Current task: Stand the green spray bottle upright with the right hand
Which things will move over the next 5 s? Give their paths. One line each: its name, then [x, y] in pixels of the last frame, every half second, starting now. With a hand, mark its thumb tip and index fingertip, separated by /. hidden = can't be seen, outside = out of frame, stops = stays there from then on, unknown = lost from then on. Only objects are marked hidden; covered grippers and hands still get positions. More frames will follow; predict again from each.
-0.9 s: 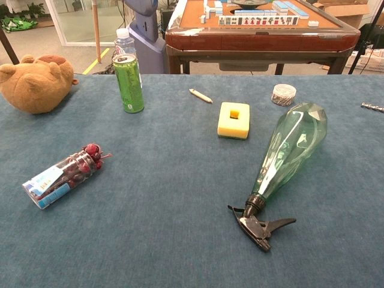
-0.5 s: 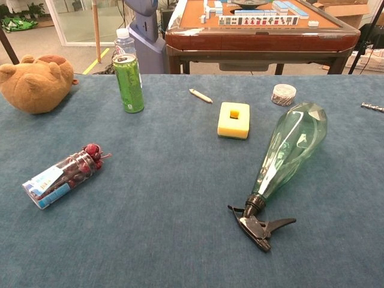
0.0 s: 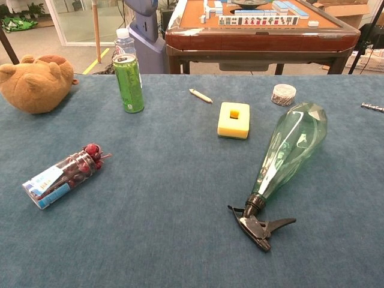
green spray bottle: [284, 167] [284, 167] [284, 167] [284, 167] [283, 166] [282, 152] [296, 112] [287, 98] [276, 98] [283, 100] [282, 102]
right robot hand: outside [356, 173]/[296, 123] [304, 189]/[252, 155] [287, 195]/[246, 174] [279, 191]/[251, 178] [272, 172]/[251, 154] [279, 109]/[272, 79] [282, 75]/[273, 57] [277, 72]/[267, 57] [277, 89]/[265, 59] [282, 98]/[265, 49]

